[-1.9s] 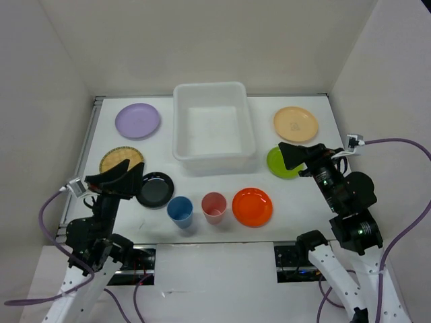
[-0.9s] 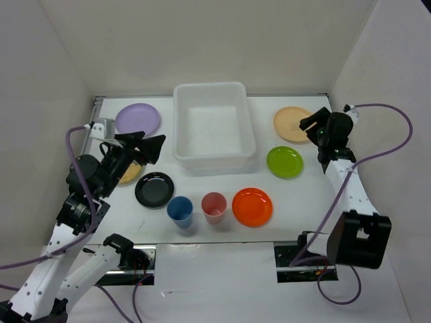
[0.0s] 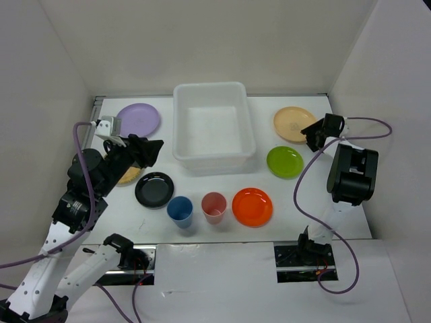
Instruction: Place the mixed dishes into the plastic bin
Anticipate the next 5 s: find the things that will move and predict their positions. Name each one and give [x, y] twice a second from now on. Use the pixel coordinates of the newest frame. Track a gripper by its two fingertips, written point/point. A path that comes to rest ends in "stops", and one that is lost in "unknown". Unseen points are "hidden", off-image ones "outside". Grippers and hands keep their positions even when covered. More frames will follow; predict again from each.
light orange plate: [296, 124] [295, 123] [293, 122] [284, 105] [234, 74] [204, 105] [205, 113] [206, 116] [207, 120] stops
robot's left gripper: [149, 138]/[163, 140] [154, 137]/[168, 140] [156, 133]/[171, 136] [166, 126]/[180, 130] [160, 127]/[175, 131] [155, 129]/[171, 134] [155, 131]/[171, 136] [156, 131]/[173, 136] [148, 124]/[166, 122] [112, 124]/[118, 114] [109, 129]/[115, 120]
robot's right gripper: [303, 132]/[308, 143] [303, 135]/[305, 140] [306, 136]/[306, 136] [307, 120]/[307, 120] [251, 89]/[251, 89] [226, 112]/[226, 112] [227, 119]/[227, 119] [222, 105]/[234, 109] [278, 96]/[292, 107] [273, 124]/[287, 134] [268, 126]/[282, 135]

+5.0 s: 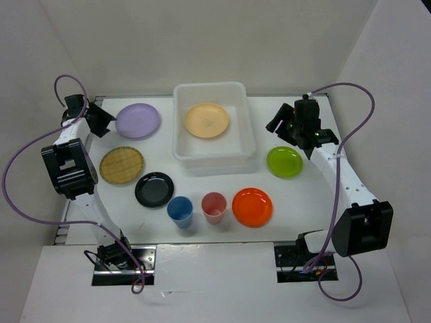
purple plate: [137, 120] [137, 120] [140, 119] [134, 101] [204, 75] [215, 111] [215, 116] [207, 119] stops
robot's left gripper: [109, 129]/[115, 120] [115, 136]/[122, 127] [125, 133]/[125, 132] [117, 120]/[117, 120] [179, 80]/[179, 80] [194, 114]/[194, 114] [192, 114]/[194, 113] [191, 99]/[200, 96] [147, 56]/[161, 51] [98, 135]/[113, 127] [129, 178]/[136, 166]
robot's right gripper: [268, 126]/[282, 135] [265, 129]/[279, 137] [265, 129]/[279, 137] [266, 128]/[280, 136] [268, 127]/[282, 136] [269, 130]/[283, 139] [276, 140]/[290, 149] [287, 164]/[301, 176] [286, 170]/[298, 183] [285, 164]/[297, 178] [284, 151]/[298, 164]

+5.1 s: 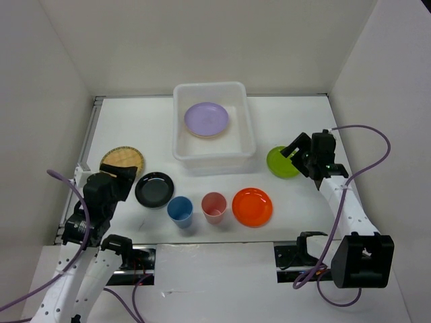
woven bamboo plate: [122, 165] [122, 165] [122, 165] [122, 165] [122, 165] [121, 163] [112, 153] [122, 120] [180, 102] [210, 113] [213, 115]
robot's left gripper: [130, 179]/[135, 167] [131, 177]/[133, 165] [119, 177]/[119, 167] [121, 185]/[121, 173] [123, 187]/[124, 176] [121, 180]/[121, 180] [113, 171]/[113, 171] [104, 129]/[104, 129] [177, 101]/[177, 101] [197, 120]/[197, 120] [198, 122]/[203, 116]
robot's right gripper: [282, 151]/[295, 164] [275, 153]/[289, 164] [274, 153]/[288, 165] [273, 153]/[288, 165] [274, 153]/[288, 164] [275, 148]/[289, 159] [277, 146]/[291, 158] [276, 146]/[290, 157] [277, 144]/[292, 155] stops

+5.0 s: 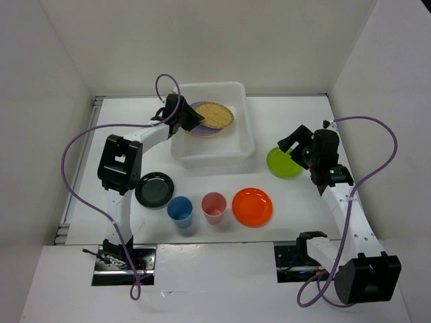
green plate: [285, 162] [285, 162] [285, 162] [285, 162] [285, 162] [285, 161] [288, 155] [278, 116] [226, 115] [205, 112] [205, 117]
robot's left gripper: [199, 122]/[202, 118] [194, 119]/[201, 111] [185, 68]/[195, 60] [131, 81]/[140, 72] [126, 89]/[136, 81] [124, 89]/[133, 80] [124, 88]/[133, 80] [125, 86]/[134, 78] [126, 92]/[135, 84] [125, 99]/[135, 92] [122, 104]/[132, 96]
robot's right gripper: [280, 142]/[294, 154] [283, 145]/[297, 157] [279, 168]/[291, 182] [279, 176]/[284, 189] [287, 172]/[290, 185] [290, 172]/[291, 177] [293, 170]/[293, 170] [293, 134]/[293, 134] [231, 123]/[231, 123] [217, 121]/[217, 121] [213, 122]/[218, 126]

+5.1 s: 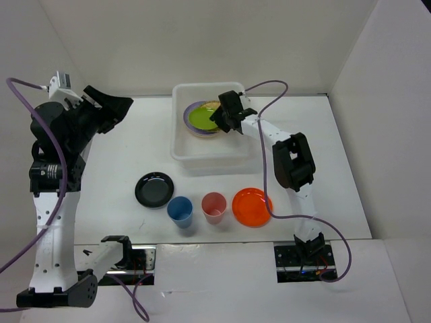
black plate: [154, 189] [154, 189] [154, 189] [154, 189] [154, 189] [156, 188] [155, 186] [155, 183] [152, 182] [144, 165] [147, 111]
robot's left gripper: [120, 107]/[131, 99] [135, 158]/[147, 149] [144, 192]/[154, 180] [144, 200]/[151, 187] [142, 209]/[149, 195] [143, 204]/[144, 200] [142, 208]/[144, 202] [144, 198]/[144, 198] [141, 193]/[141, 193] [132, 182]/[132, 182] [127, 128]/[127, 128]
robot's right gripper: [211, 120]/[219, 126] [204, 94]/[222, 105] [204, 73]/[224, 83] [201, 81]/[221, 88] [200, 84]/[220, 90] [199, 84]/[219, 90] [200, 84]/[220, 90] [204, 83]/[224, 90] [204, 82]/[224, 89] [204, 83]/[224, 90] [234, 102]/[253, 111]

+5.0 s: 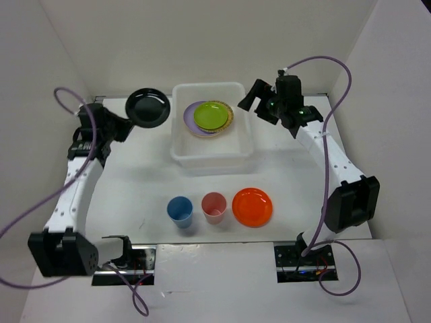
black plate: [147, 108] [194, 106] [211, 114] [216, 116] [210, 115] stops
pink cup: [214, 207] [214, 207] [214, 207] [214, 207] [214, 207] [213, 208] [213, 181] [222, 136] [226, 130] [223, 137] [223, 140]
robot's left gripper: [135, 122]/[135, 122] [186, 105]/[186, 105] [198, 116]/[198, 116] [199, 105]/[203, 103] [189, 96]/[196, 93] [147, 60]/[157, 56] [141, 101]/[152, 98] [141, 146]/[151, 144] [153, 182]/[162, 181] [159, 192]/[168, 193] [158, 197]/[169, 197]
robot's right gripper: [239, 105]/[258, 114] [254, 125]/[273, 135] [256, 130]/[276, 140] [246, 151]/[264, 154] [215, 185]/[228, 182] [215, 205]/[224, 201] [220, 194]/[221, 193] [242, 116]/[243, 116] [235, 132]/[236, 132] [233, 136]/[234, 136] [231, 140]/[236, 139]

